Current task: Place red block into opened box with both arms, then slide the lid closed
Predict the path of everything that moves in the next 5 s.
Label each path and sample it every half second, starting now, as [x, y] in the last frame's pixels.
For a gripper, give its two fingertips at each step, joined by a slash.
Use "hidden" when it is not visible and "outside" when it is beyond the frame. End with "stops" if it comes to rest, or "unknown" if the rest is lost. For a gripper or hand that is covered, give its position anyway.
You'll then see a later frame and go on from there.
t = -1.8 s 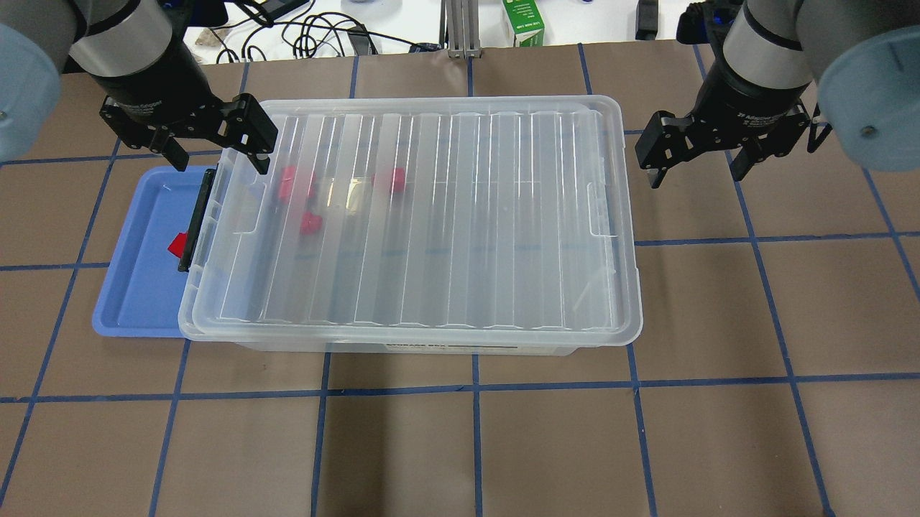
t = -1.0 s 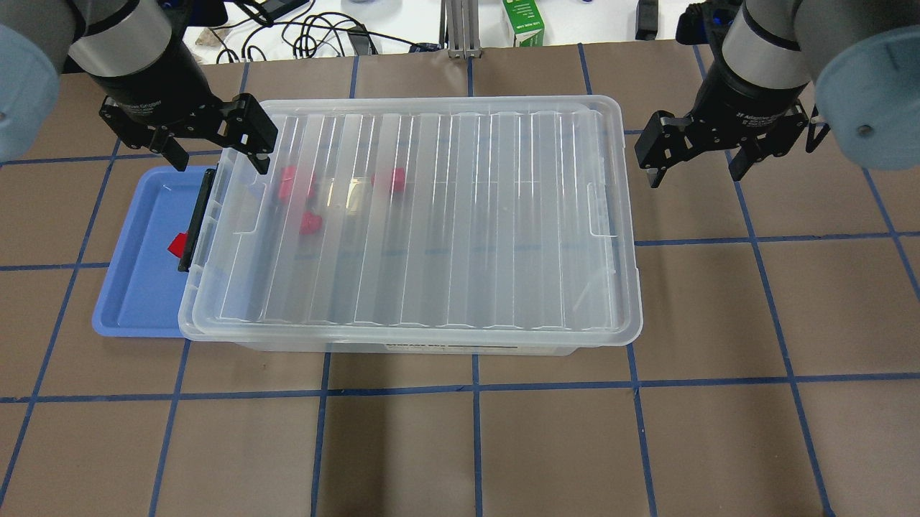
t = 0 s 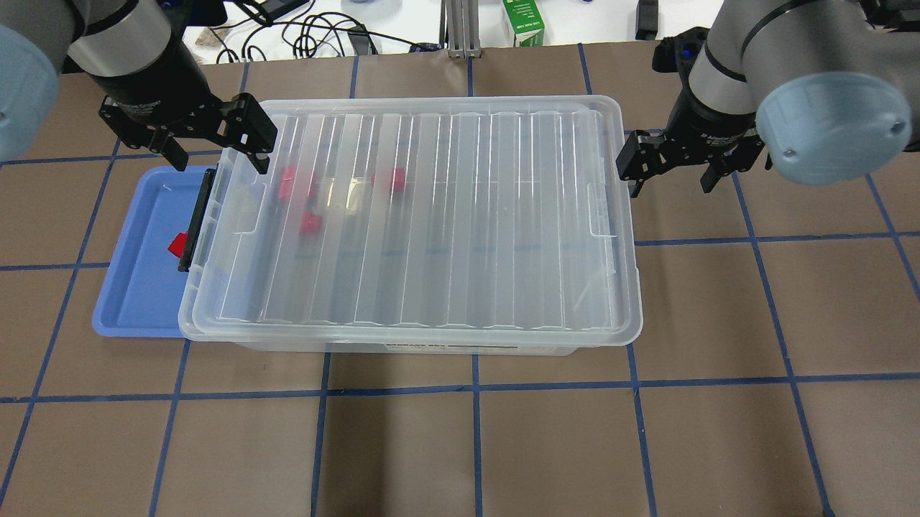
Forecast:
clear plastic lid: [421, 217] [421, 217] [423, 217] [425, 217] [429, 216] [436, 215] [452, 215] [475, 213] [497, 212] [521, 211] [539, 211]
robot's right gripper: [633, 192]/[699, 187] [622, 194]/[683, 190] [618, 199]/[679, 195] [617, 202]/[676, 198] [621, 201]/[680, 196] [625, 201]/[684, 193] [638, 199]/[695, 187] [662, 195]/[718, 182] [681, 191]/[738, 177] [705, 188]/[761, 173] [724, 188]/[780, 172]

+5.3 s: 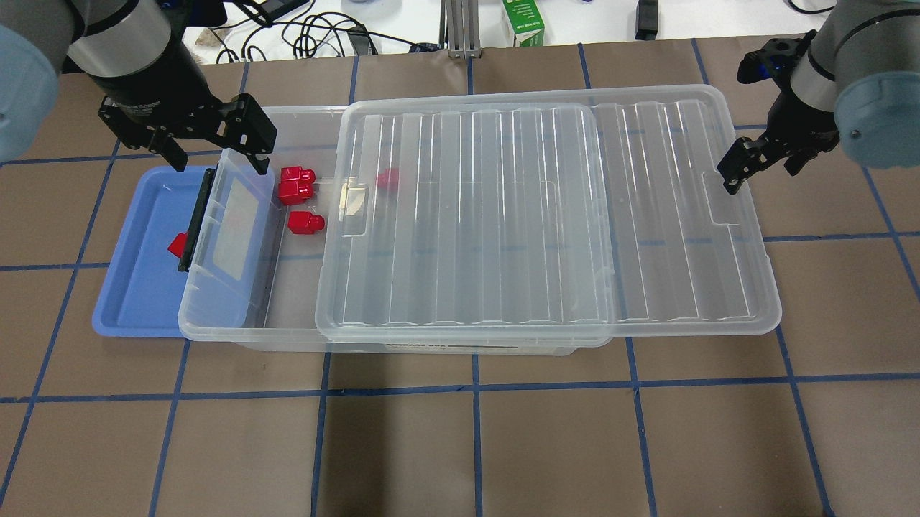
red block: [181, 246] [181, 246] [181, 246] [181, 246] [181, 246] [181, 246] [181, 246] [181, 246] [181, 246] [166, 234] [144, 216]
robot's left gripper: [187, 165]/[262, 168] [187, 165]/[262, 168] [188, 165]/[263, 168] [174, 161]/[249, 164] [135, 179]/[196, 189] [121, 195]/[163, 210] [132, 211]/[166, 228] [154, 228]/[185, 242] [164, 237]/[197, 248] [174, 244]/[198, 250] [166, 233]/[180, 236]
robot's right gripper: [729, 188]/[785, 171] [737, 183]/[794, 164] [740, 177]/[799, 158] [733, 154]/[804, 145] [688, 149]/[764, 146] [662, 160]/[737, 154] [669, 176]/[747, 170] stops

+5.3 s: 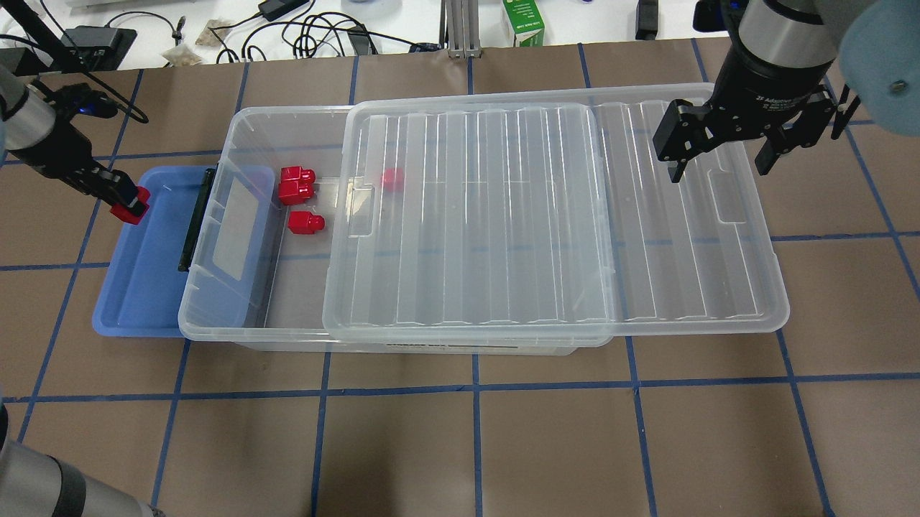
red block: [131, 205] [161, 175] [235, 197] [257, 220] [278, 243] [294, 262] [298, 268] [299, 274] [307, 281] stops
robot's left gripper: [129, 210]/[144, 213] [156, 170]/[176, 171] [234, 201]/[255, 201] [277, 233]/[297, 234] [284, 253]/[303, 253] [286, 263]/[304, 263] [291, 269]/[309, 269] [291, 276]/[310, 276] [284, 271]/[313, 270] [255, 243]/[305, 242] [223, 185]/[286, 184]

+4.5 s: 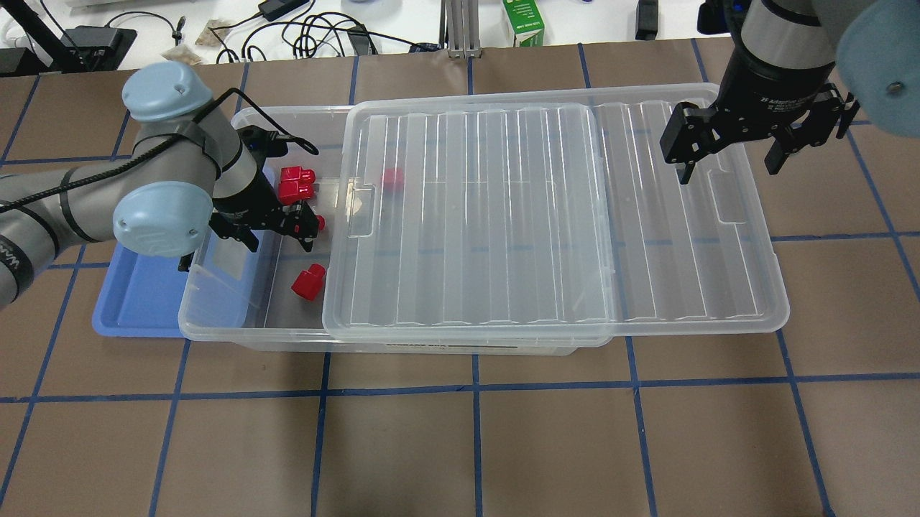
clear plastic lid: [552, 210] [552, 210] [552, 210] [552, 210] [552, 210] [552, 210] [552, 210] [551, 210] [523, 211] [487, 212] [455, 214]
robot's left gripper: [259, 247]/[307, 246] [225, 192]/[287, 191] [197, 161]/[269, 163] [193, 165]/[265, 168] [190, 160]/[263, 163] [173, 146]/[248, 148] stops
robot's right gripper: [683, 178]/[763, 170] [684, 179]/[765, 170] [690, 181]/[768, 174] [742, 174]/[817, 169] [770, 164]/[838, 156] [772, 187]/[835, 181] [768, 199]/[829, 197] [759, 205]/[819, 203] [734, 204]/[793, 200] [696, 205]/[754, 200] [660, 204]/[719, 198]

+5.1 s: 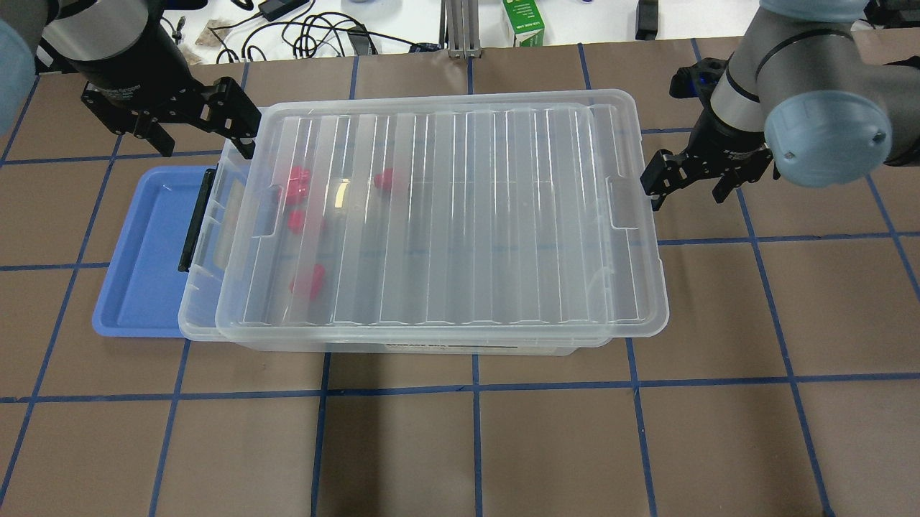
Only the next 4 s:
clear plastic lid: [446, 214] [433, 215] [423, 215] stops
robot's right gripper: [653, 205]/[711, 198] [639, 208]/[697, 200] [634, 208]/[692, 201] [630, 206]/[688, 199] [645, 168]/[707, 160] [657, 146]/[730, 145] [645, 156]/[721, 160] [660, 150]/[738, 155] [668, 152]/[748, 156]

